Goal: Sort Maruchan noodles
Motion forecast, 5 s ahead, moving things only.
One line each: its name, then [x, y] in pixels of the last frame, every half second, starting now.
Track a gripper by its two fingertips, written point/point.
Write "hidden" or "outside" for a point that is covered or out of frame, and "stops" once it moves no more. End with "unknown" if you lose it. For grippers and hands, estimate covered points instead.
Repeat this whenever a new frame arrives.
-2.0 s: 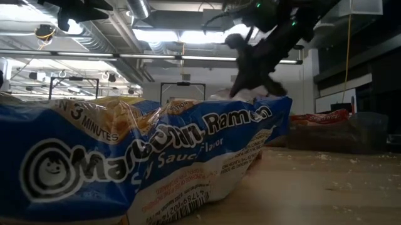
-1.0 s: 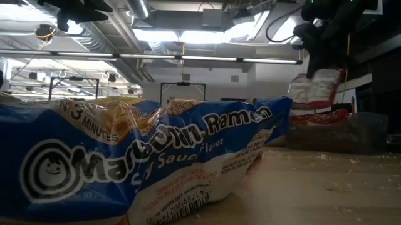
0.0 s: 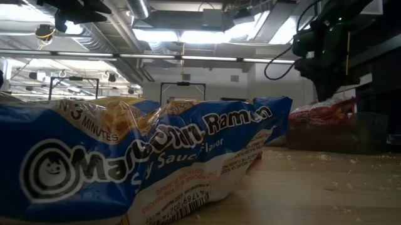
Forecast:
red ramen packet: hidden hidden hidden hidden hidden hidden hidden [274, 97] [302, 85] [330, 72] [343, 61]
blue soy sauce ramen packet: [133, 156] [133, 156] [133, 156] [133, 156] [133, 156] [131, 156] [127, 157] [124, 157] stops
robot's left gripper: [108, 19]/[112, 13] [108, 20]/[112, 14] [108, 21]/[112, 16] [108, 24]/[112, 19] [108, 28]/[112, 23] [108, 28]/[113, 23] [108, 28]/[113, 23] [108, 28]/[112, 23] [107, 30]/[111, 25] [105, 31]/[110, 27] [105, 32]/[110, 28]
robot's right gripper: [322, 105]/[323, 106] [302, 84]/[310, 87] [250, 33]/[253, 44] [217, 83]/[220, 109] [212, 127]/[210, 158] [211, 146]/[209, 157] [217, 128]/[217, 133] [275, 93]/[275, 94] [320, 68]/[318, 67] [332, 62]/[329, 62] [333, 61]/[330, 60]

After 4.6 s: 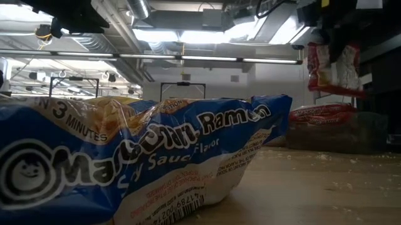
red ramen packet: [335, 69] [345, 59] [357, 66] [366, 85] [366, 90] [367, 98] [368, 106] [369, 112] [370, 117] stops
robot's right gripper: [331, 62]/[328, 61] [337, 58]/[333, 57] [357, 53]/[352, 52] [360, 76]/[354, 75] [355, 78]/[349, 76] [361, 93]/[354, 91] [367, 98]/[358, 96] [376, 91]/[353, 88] [336, 68]/[334, 64] [352, 108]/[352, 106] [331, 76]/[332, 77]

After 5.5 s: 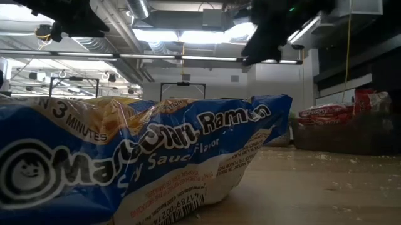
orange ramen packet: hidden hidden hidden hidden hidden hidden hidden hidden hidden [161, 92] [180, 96]
robot's right gripper: [240, 57]/[242, 65] [193, 92]/[204, 103] [176, 91]/[188, 100] [176, 90]/[188, 99] [179, 94]/[191, 103] [181, 112]/[194, 118] [184, 119]/[198, 125] [180, 138]/[197, 147] [184, 140]/[187, 142] [167, 100]/[168, 102] [191, 70]/[193, 71]

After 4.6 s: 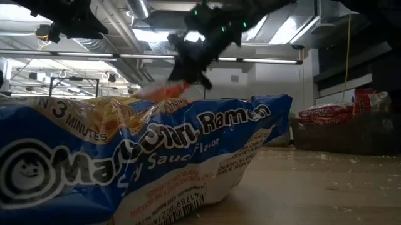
orange ramen packet: [161, 92] [184, 97] [198, 100] hidden hidden hidden hidden hidden hidden hidden hidden
robot's right gripper: [166, 87]/[168, 88] [197, 79]/[198, 80] [197, 107]/[200, 108] [190, 105]/[199, 111] [184, 87]/[190, 92] [197, 118]/[198, 118] [189, 84]/[190, 84] [191, 121]/[191, 121] [187, 61]/[191, 66] [173, 87]/[192, 107] [162, 124]/[186, 148]

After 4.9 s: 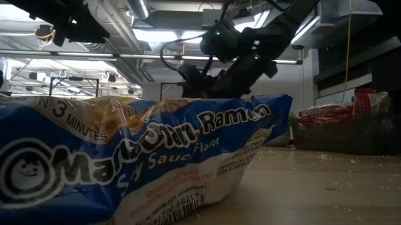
orange-pink ramen packet: hidden hidden hidden [187, 83] [219, 96] [224, 103] [220, 107] hidden hidden hidden hidden
robot's right gripper: [169, 124]/[193, 146] [159, 139]/[177, 156] [162, 128]/[164, 131] [192, 77]/[193, 77] [224, 91]/[225, 92] [225, 98]/[226, 99] [222, 100]/[224, 103] [218, 84]/[223, 90] [221, 112]/[226, 114] [219, 89]/[223, 91] [196, 55]/[198, 68]

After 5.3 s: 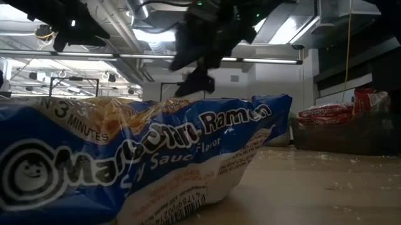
blue ramen packet: [125, 122] [125, 122] [125, 122] [133, 97] [140, 72] [148, 64] [136, 81] [133, 99] hidden hidden hidden
robot's left gripper: [107, 45]/[110, 39] [102, 55]/[105, 49] [102, 55]/[105, 49] [102, 54]/[105, 48] [102, 54]/[105, 49] [101, 55]/[106, 49] [101, 55]/[105, 49] [101, 56]/[105, 50] [98, 59]/[103, 54] stops
robot's right gripper: [169, 71]/[175, 95] [113, 122]/[137, 148] [101, 135]/[119, 153] [119, 117]/[120, 118] [136, 60]/[137, 61] [154, 58]/[154, 58] [141, 77]/[141, 77] [138, 90]/[142, 94] [146, 67]/[151, 76] [141, 91]/[148, 95] [142, 97]/[148, 98]

